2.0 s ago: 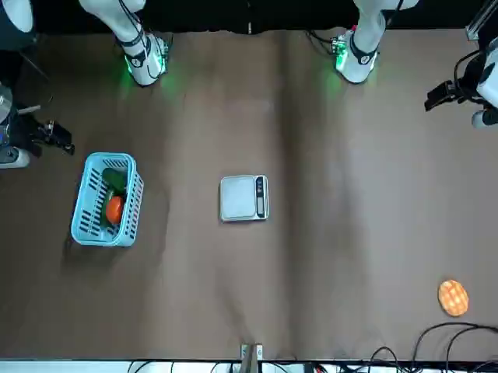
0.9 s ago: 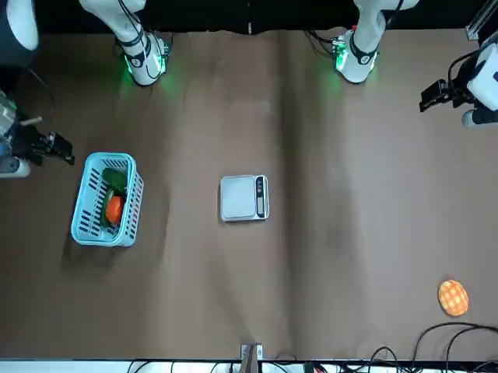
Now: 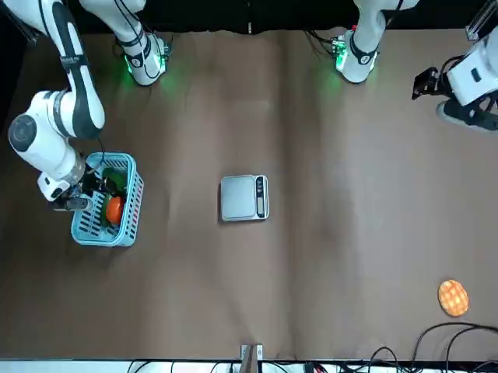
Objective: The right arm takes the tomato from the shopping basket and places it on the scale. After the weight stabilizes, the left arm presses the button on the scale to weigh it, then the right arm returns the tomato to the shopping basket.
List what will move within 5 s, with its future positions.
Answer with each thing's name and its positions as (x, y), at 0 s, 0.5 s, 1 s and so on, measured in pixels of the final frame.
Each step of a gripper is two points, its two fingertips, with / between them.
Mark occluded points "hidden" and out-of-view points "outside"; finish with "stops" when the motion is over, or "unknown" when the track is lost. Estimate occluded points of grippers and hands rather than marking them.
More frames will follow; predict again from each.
red tomato: (114, 210) (114, 210) (114, 210) (114, 210) (114, 210) (113, 213) (110, 209) (102, 199) (150, 193) (184, 193) (212, 194)
left gripper: (115, 197)/(114, 189) (118, 206)/(117, 196) (118, 210)/(116, 197) (117, 212)/(117, 199) (118, 212)/(117, 201) (118, 213)/(117, 203) (115, 208)/(115, 200) (108, 197)/(109, 188) (158, 189)/(156, 182) (191, 189)/(189, 182) (218, 191)/(216, 184)
right gripper: (412, 99)/(413, 95) (398, 107)/(399, 102) (402, 108)/(405, 104) (406, 121)/(410, 118) (407, 154)/(411, 152) (401, 161)/(405, 159) (398, 162)/(402, 160) (397, 162)/(402, 160) (393, 162)/(397, 161) (374, 170)/(379, 169) (351, 182)/(355, 181)

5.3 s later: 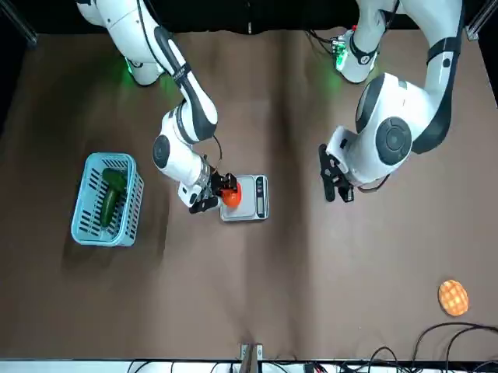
left gripper: (237, 192)/(233, 185) (239, 193)/(234, 184) (236, 197)/(232, 185) (207, 217)/(204, 203) (155, 204)/(153, 190) (115, 158)/(112, 146) (98, 155)/(95, 145) (95, 158)/(93, 149) (97, 159)/(95, 149) (93, 160)/(91, 151) (75, 167)/(74, 158)
right gripper: (336, 190)/(339, 189) (323, 190)/(326, 189) (310, 199)/(314, 197) (306, 201)/(309, 200) (302, 203)/(305, 201) (284, 192)/(288, 192) (275, 193)/(278, 192) (270, 194)/(273, 194) (265, 193)/(268, 192) (261, 191)/(264, 190) (260, 190)/(262, 190)

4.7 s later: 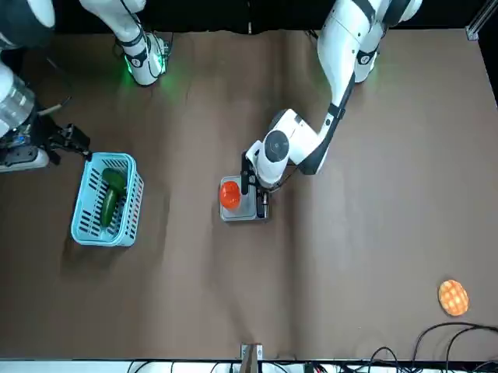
left gripper: (90, 161)/(89, 152) (69, 169)/(68, 161) stops
right gripper: (261, 190)/(263, 190) (259, 190)/(261, 190) (259, 190)/(261, 190) (259, 190)/(261, 189) (259, 189)/(261, 189) (258, 189)/(261, 188) (260, 192)/(262, 192) (275, 199)/(277, 199) (309, 200)/(312, 199) (349, 186)/(352, 184) (379, 168)/(382, 164)

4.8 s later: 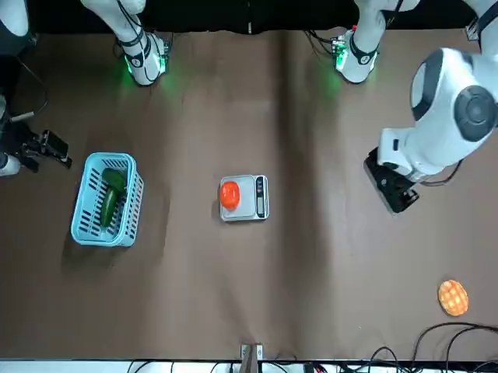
right gripper: (373, 177)/(377, 175) (388, 154)/(391, 149) (414, 147)/(414, 142) (423, 141)/(423, 134) (430, 134)/(429, 127) (437, 128)/(435, 120) (437, 125)/(435, 116) (437, 121)/(435, 113) (436, 118)/(434, 110) stops

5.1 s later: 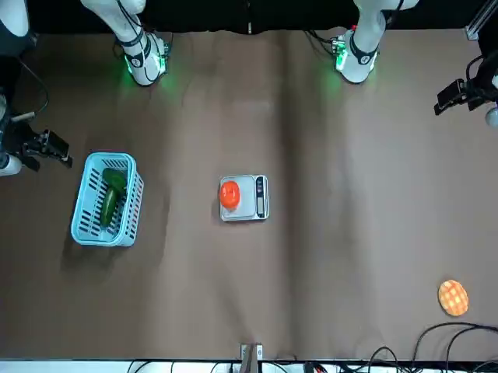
left gripper: (71, 168)/(70, 159) (71, 166)/(70, 158) (70, 165)/(69, 157) (77, 163)/(75, 155) (158, 161)/(153, 152) (213, 177)/(208, 169) (225, 179)/(220, 169) (237, 181)/(233, 170) (234, 189)/(231, 178) (233, 193)/(230, 183) (236, 191)/(233, 183)

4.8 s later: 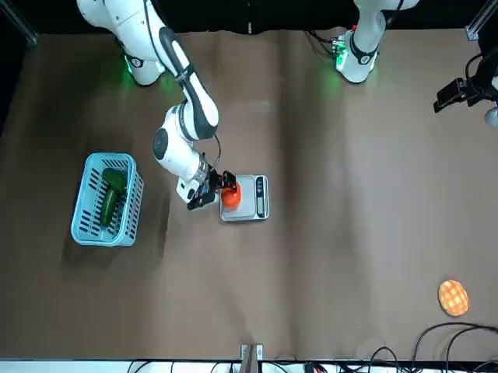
red tomato: (231, 196) (231, 196) (231, 197) (231, 198) (230, 200) (181, 198) (134, 196) (107, 195) (93, 196) (100, 201) (105, 205)
left gripper: (236, 191)/(233, 183) (237, 192)/(233, 184) (238, 192)/(234, 185) (238, 193)/(234, 186) (239, 195)/(234, 188) (191, 192)/(185, 186) (145, 189)/(139, 183) (120, 188)/(115, 182) (107, 191)/(102, 185) (113, 199)/(109, 192) (118, 205)/(114, 196)

